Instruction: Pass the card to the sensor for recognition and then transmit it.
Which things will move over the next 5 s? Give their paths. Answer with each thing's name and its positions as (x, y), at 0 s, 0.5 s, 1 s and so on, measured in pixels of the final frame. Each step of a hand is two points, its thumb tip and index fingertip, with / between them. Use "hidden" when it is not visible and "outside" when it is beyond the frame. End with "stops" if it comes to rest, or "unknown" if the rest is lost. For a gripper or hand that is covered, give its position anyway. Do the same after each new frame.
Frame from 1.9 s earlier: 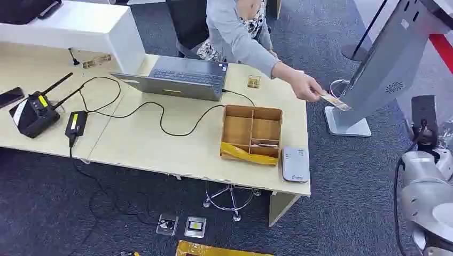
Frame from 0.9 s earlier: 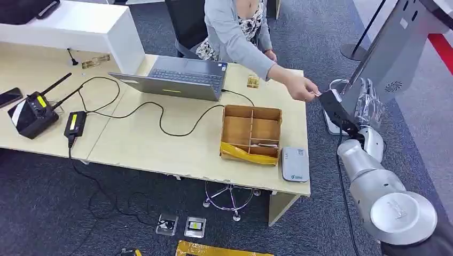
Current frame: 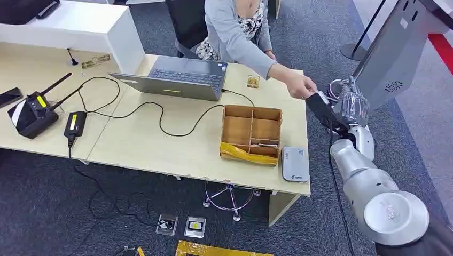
robot hand: (333, 99)/(345, 81) (326, 100)/(333, 85) (324, 99)/(332, 85) (320, 115)/(328, 103) (314, 134)/(322, 125) (307, 148)/(315, 140) (309, 149)/(316, 142) (310, 140)/(317, 132) (314, 108)/(323, 100) (319, 76)/(328, 68) (301, 84)/(311, 69)
human hand on the left: (316, 90)/(314, 95) (305, 97)/(305, 106) (253, 45)/(260, 54) (229, 46)/(232, 53) (215, 58)/(214, 62) (218, 59)/(216, 62) (217, 59)/(215, 62) (219, 56)/(217, 59) (227, 41)/(228, 45) (234, 25)/(239, 31) (240, 35)/(244, 40)
human hand on the right: (270, 55)/(274, 60) (267, 59)/(271, 66) (257, 61)/(260, 65) (256, 62)/(259, 65) (255, 62)/(260, 66) (255, 62)/(259, 66) (255, 62)/(260, 66) (254, 62)/(259, 66) (252, 61)/(257, 65) stops

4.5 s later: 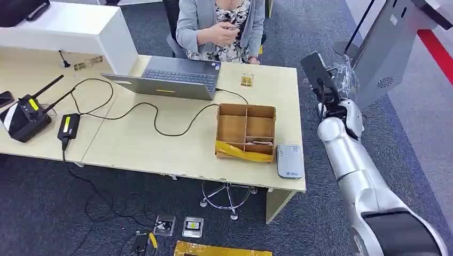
orange printed card: hidden hidden hidden (261, 54) (245, 67) (236, 74) stops
robot hand: (319, 76)/(328, 68) (301, 84)/(311, 69) (283, 92)/(295, 70) (265, 100)/(279, 71) (266, 112)/(278, 77) (264, 130)/(275, 89) (252, 155)/(262, 110) (241, 168)/(248, 126) (237, 171)/(243, 132) (235, 169)/(240, 132) (240, 164)/(245, 128)
human hand on the left: (234, 25)/(239, 31) (240, 35)/(244, 40) (245, 45)/(250, 49) (251, 54)/(256, 58) (241, 50)/(244, 56) (229, 52)/(230, 58) (219, 59)/(217, 62) stops

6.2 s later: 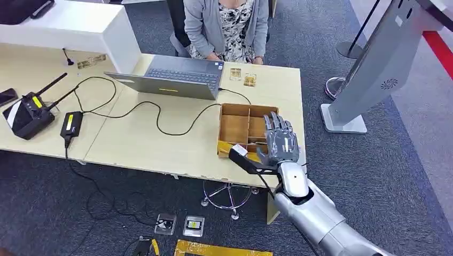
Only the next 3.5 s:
white card: (261, 143) (261, 143) (261, 143) (261, 141) (259, 141) (255, 124) (254, 105) (258, 96)
robot hand: (259, 150)/(265, 116) (260, 147)/(265, 120) (260, 144)/(265, 124) (260, 143)/(263, 133) (257, 143)/(260, 134) (255, 125)/(258, 115) (255, 104)/(257, 94) (258, 95)/(261, 85)
human hand on the left: (219, 59)/(217, 62) (219, 59)/(217, 62) (219, 59)/(217, 62) (219, 59)/(217, 62) (219, 59)/(217, 62) (219, 59)/(217, 62) (233, 55)/(233, 66) (254, 72)/(250, 89)

